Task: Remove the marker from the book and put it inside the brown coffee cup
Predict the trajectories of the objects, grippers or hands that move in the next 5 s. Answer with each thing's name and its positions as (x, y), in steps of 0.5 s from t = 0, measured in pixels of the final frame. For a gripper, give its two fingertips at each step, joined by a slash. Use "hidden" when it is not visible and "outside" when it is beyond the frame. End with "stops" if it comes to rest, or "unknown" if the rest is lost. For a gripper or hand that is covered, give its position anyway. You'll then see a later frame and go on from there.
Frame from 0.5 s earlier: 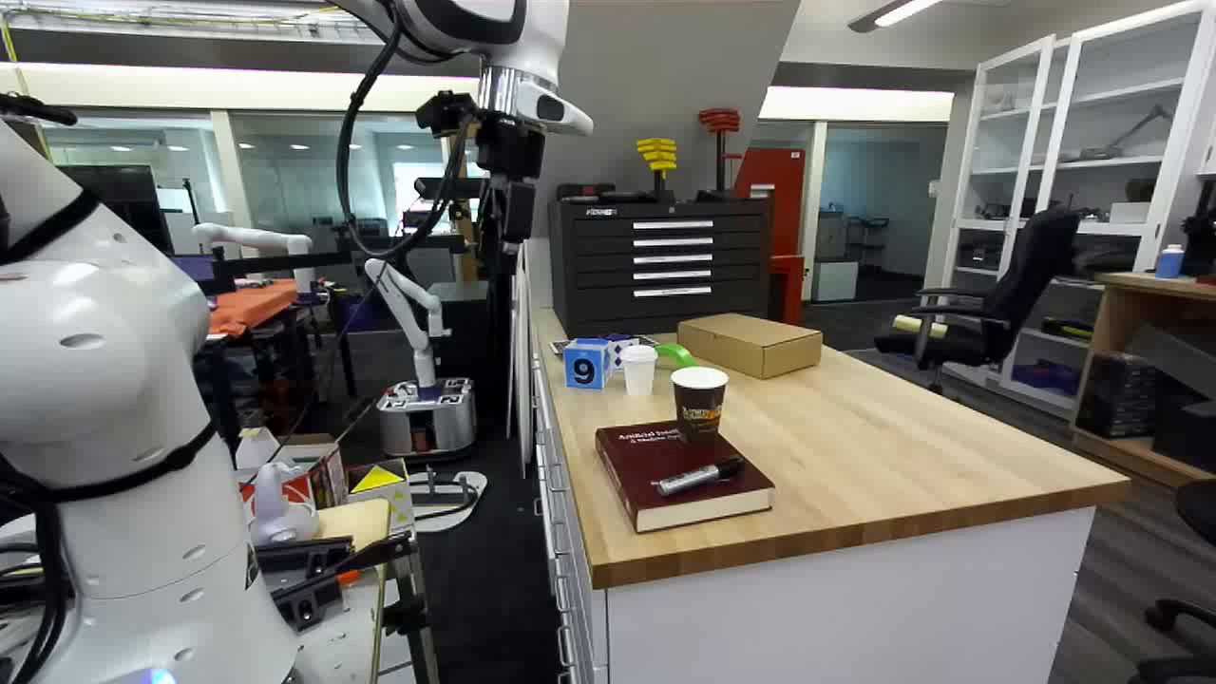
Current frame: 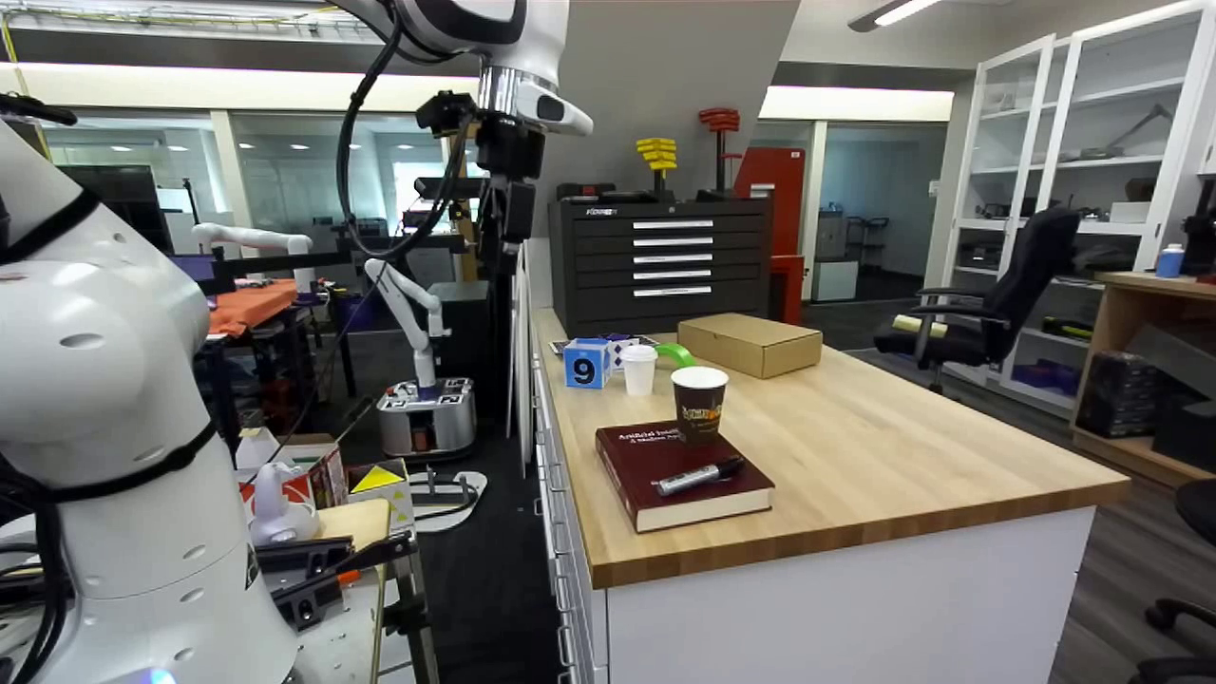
gripper: (507, 274)/(489, 262) (535, 275)/(515, 265) (616, 300)/(588, 296) (636, 324)/(605, 318) (640, 334)/(608, 327) (665, 367)/(628, 358) (690, 407)/(650, 394) (705, 449)/(663, 431) (710, 475)/(665, 455) (700, 498)/(660, 476) (692, 495)/(673, 484)

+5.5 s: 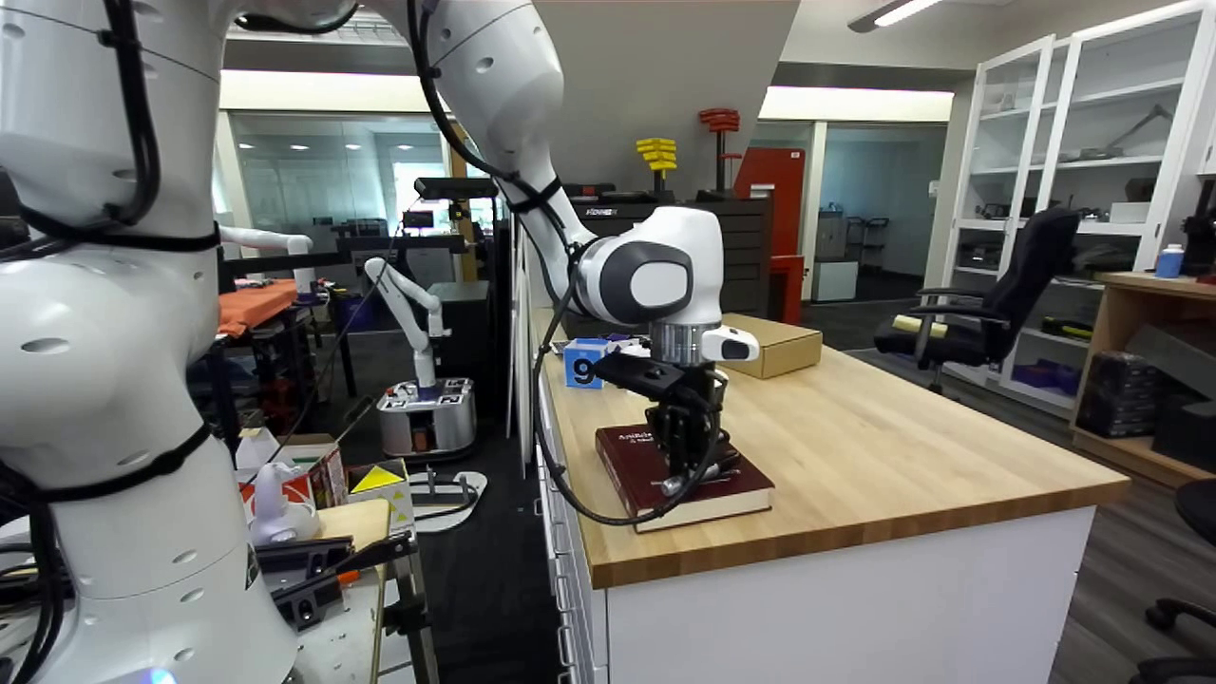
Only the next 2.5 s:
gray marker with black cap: (699, 471) (711, 423) (704, 353) (683, 310) (677, 324) (683, 348)
gripper: (690, 491)/(678, 484) (702, 446)/(690, 442) (699, 365)/(684, 365) (682, 311)/(666, 314) (681, 326)/(665, 327) (691, 344)/(676, 345)

